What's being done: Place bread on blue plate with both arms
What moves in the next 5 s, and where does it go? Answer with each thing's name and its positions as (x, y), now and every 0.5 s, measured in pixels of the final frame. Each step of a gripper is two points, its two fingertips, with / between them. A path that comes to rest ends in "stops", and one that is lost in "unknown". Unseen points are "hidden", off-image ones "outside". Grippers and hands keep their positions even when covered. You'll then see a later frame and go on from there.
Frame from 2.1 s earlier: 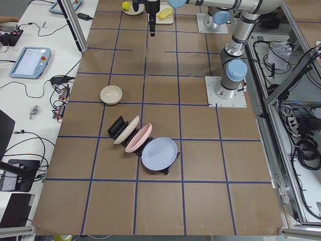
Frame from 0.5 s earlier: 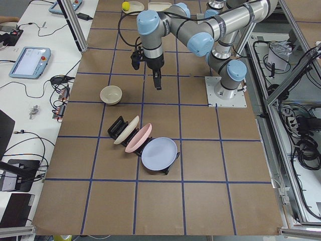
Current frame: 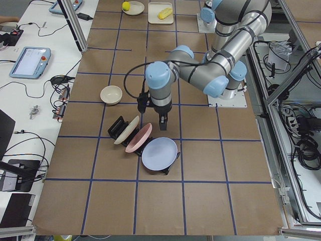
blue plate: (159, 154) (159, 154) (159, 154) (159, 154) (159, 154) (159, 154) (159, 154) (159, 154) (162, 153) (166, 150) (171, 135)
left gripper: (163, 130)/(163, 127) (164, 166)/(164, 161) (163, 188)/(164, 182) (159, 187)/(160, 181) (157, 186)/(158, 180) (156, 186)/(156, 180) (155, 184)/(155, 180) (154, 182)/(155, 180) (156, 183)/(157, 181) (158, 180)/(159, 178) (161, 162)/(162, 160)

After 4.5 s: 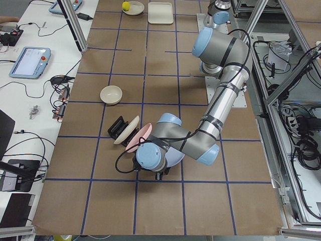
blue plate: (167, 150) (171, 134) (176, 119) (177, 102) (165, 83) (153, 64) (144, 50) stops
yellow bread: hidden hidden hidden hidden hidden hidden hidden hidden (143, 22) (143, 32) (143, 43)
left gripper: (159, 180)/(159, 178) (161, 162)/(162, 160) (164, 144)/(165, 142) (164, 125)/(165, 123) (156, 101)/(157, 99) (148, 77)/(148, 75) (142, 58)/(142, 57) (141, 56)/(141, 55) (140, 53)/(140, 51) (142, 47)/(142, 45) (144, 41)/(144, 39)
right gripper: outside outside outside outside outside outside outside outside (142, 18)/(143, 21) (141, 21)/(142, 25) (140, 25)/(142, 30)

